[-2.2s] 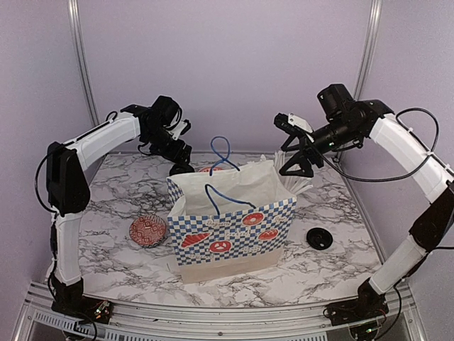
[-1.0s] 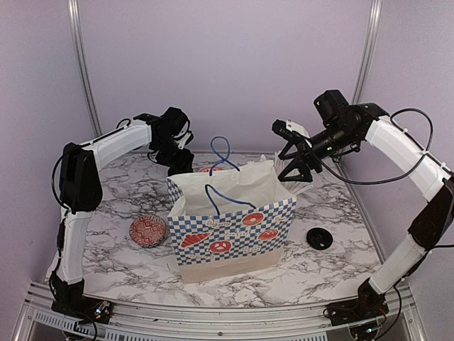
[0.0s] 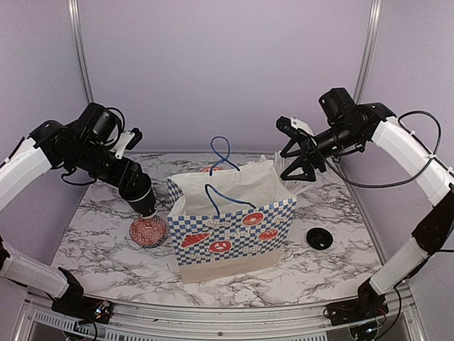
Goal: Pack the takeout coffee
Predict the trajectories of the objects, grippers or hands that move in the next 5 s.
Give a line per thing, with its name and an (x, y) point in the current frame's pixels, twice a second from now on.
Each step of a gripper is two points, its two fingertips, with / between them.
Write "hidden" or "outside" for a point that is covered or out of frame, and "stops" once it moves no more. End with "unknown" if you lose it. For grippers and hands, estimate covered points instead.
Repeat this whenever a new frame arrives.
black lidded coffee cup: (140, 197) (142, 242) (145, 239) (146, 230) (154, 250) (153, 262) (155, 263) (155, 263) (154, 262) (154, 262) (148, 245)
robot's left gripper: (126, 177)/(144, 183) (129, 221)/(148, 229) (132, 220)/(150, 228) (131, 205)/(150, 213) (141, 231)/(156, 244) (142, 243)/(159, 254) (140, 244)/(162, 257) (137, 248)/(160, 262) (139, 246)/(159, 259) (140, 247)/(159, 260) (135, 233)/(155, 245)
robot's right gripper: (282, 177)/(282, 156) (280, 176)/(279, 156) (276, 177)/(275, 157) (276, 177)/(275, 157) (276, 177)/(274, 158) (275, 179)/(273, 159) (274, 180)/(272, 160) (274, 183)/(271, 163) (274, 183)/(271, 164) (276, 176)/(271, 156) (255, 173)/(249, 148)

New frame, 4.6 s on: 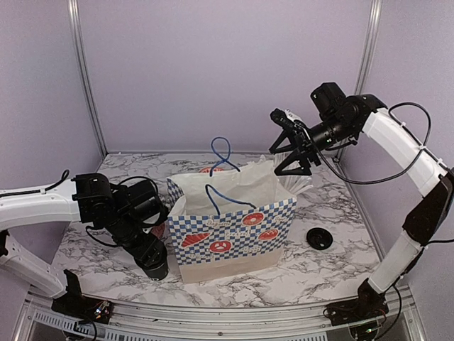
black lidded coffee cup: (154, 262) (145, 240) (131, 168) (186, 163) (206, 195) (214, 230) (212, 273) hidden (202, 270) (197, 273) (195, 275)
blue checkered paper bag: (231, 222) (231, 222) (231, 222) (231, 222) (232, 223) (235, 226) (245, 259) (238, 250) (226, 256) (221, 265) (219, 271)
black lidded coffee cup: hidden hidden hidden hidden hidden (245, 244) (250, 267) (247, 266) (239, 277) (237, 283) (236, 286)
brown cardboard cup carrier: hidden hidden hidden hidden hidden hidden (231, 261) (229, 263) (226, 272) stops
robot's left gripper: (140, 247)/(159, 260) (128, 225)/(149, 236) (104, 160)/(126, 165) (165, 144)/(187, 154) (195, 177)/(215, 192) (203, 217)/(221, 239) (200, 251)/(216, 279) (188, 245)/(202, 274) (184, 245)/(200, 273) (181, 260)/(195, 287) (183, 254)/(196, 282)
robot's right gripper: (275, 173)/(271, 153) (244, 178)/(238, 153) (221, 162)/(220, 158) (234, 155)/(232, 140) (249, 148)/(250, 132) (258, 154)/(259, 137) (258, 170)/(258, 151) (250, 197)/(247, 178) (247, 219)/(240, 197) (252, 223)/(244, 200) (251, 225)/(243, 204)

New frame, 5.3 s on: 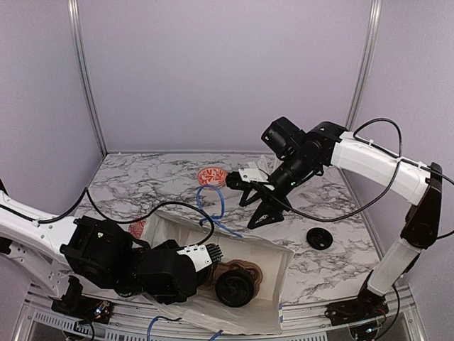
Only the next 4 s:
black lidded coffee cup: (196, 274) (197, 273) (198, 272) (201, 273) (207, 269) (213, 265) hidden hidden hidden
blue checkered paper bag: (217, 273) (217, 273) (220, 270) (223, 261) (229, 256) (236, 251) (236, 250) (231, 252) (222, 246)
black lidded coffee cup: (236, 286) (236, 286) (236, 283) (236, 282) (242, 278) (247, 273) (247, 272) (245, 274) hidden
robot's left gripper: (183, 256)/(195, 284) (186, 254)/(197, 282) (188, 254)/(200, 281) (192, 255)/(203, 281) (205, 252)/(217, 275) (210, 253)/(222, 275) (207, 251)/(222, 276) (204, 236)/(223, 267) (193, 202)/(217, 228)
robot's right gripper: (249, 227)/(242, 206) (249, 228)/(242, 207) (249, 228)/(242, 207) (251, 227)/(243, 206) (259, 223)/(253, 203) (265, 212)/(260, 191) (267, 204)/(263, 182) (268, 192)/(265, 169) (278, 159)/(281, 137)

